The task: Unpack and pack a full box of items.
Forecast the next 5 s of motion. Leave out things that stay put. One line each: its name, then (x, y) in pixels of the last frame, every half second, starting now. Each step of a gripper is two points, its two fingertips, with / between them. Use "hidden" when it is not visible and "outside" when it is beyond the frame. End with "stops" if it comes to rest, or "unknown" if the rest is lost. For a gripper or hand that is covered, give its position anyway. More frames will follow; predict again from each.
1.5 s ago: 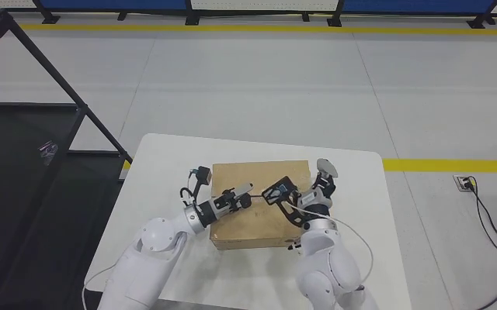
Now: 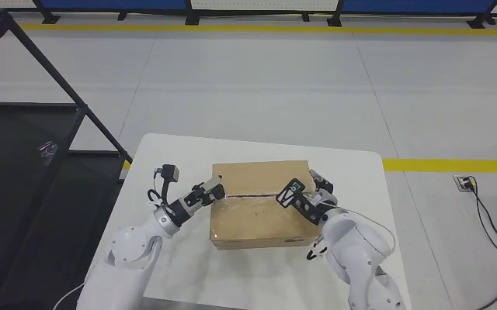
robot's left gripper: (220, 187)/(219, 177) (220, 186)/(219, 176) (219, 186)/(217, 176) (206, 182)/(207, 175) (201, 185)/(199, 182) (210, 185)/(210, 180) (212, 186)/(212, 179) stops
robot's right gripper: (291, 198)/(317, 170) (296, 188)/(332, 163) (304, 188)/(354, 156) (287, 202)/(323, 173) (281, 193)/(307, 182) (270, 186)/(277, 188) (258, 189)/(258, 189) (276, 188)/(277, 188) (298, 184)/(298, 184) (313, 181)/(313, 181) (307, 174)/(307, 174)

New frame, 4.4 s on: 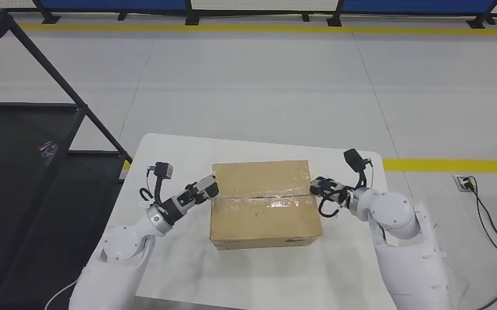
robot's left gripper: (214, 184)/(212, 177) (215, 184)/(214, 177) (195, 182)/(191, 174) (184, 187)/(179, 179) (178, 191)/(169, 183) (180, 190)/(172, 183) (189, 189)/(183, 181) (191, 187)/(186, 179) (194, 185)/(190, 176) (196, 184)/(193, 174) (194, 178)/(191, 168)
robot's right gripper: (311, 182)/(311, 182) (316, 173)/(316, 173) (257, 192)/(257, 192) (222, 201)/(222, 201) (205, 202)/(205, 202) (217, 196)/(217, 196) (249, 192)/(249, 192) (277, 182)/(277, 183) (302, 180)/(302, 180) (317, 180)/(317, 181) (325, 181)/(326, 183)

